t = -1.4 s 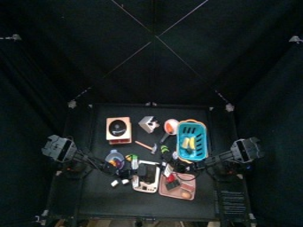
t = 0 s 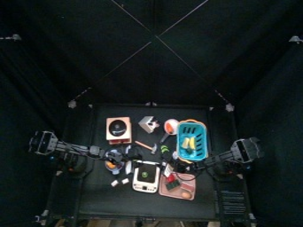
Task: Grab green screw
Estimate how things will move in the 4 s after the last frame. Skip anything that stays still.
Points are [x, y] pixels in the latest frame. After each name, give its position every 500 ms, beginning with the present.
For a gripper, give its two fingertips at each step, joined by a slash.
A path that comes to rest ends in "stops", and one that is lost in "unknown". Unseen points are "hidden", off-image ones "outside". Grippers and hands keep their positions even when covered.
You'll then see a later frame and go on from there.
robot's left gripper: [145, 159]/[145, 167] [145, 152]/[146, 161] [142, 149]/[143, 158] [140, 155]/[140, 164] [128, 143]/[128, 152] [125, 149]/[124, 158] [121, 147]/[120, 156] stops
robot's right gripper: [155, 166]/[159, 158] [155, 166]/[159, 158] [155, 166]/[159, 158] [155, 166]/[159, 158] [151, 166]/[155, 158] [143, 172]/[146, 163] [142, 180]/[146, 171] stops

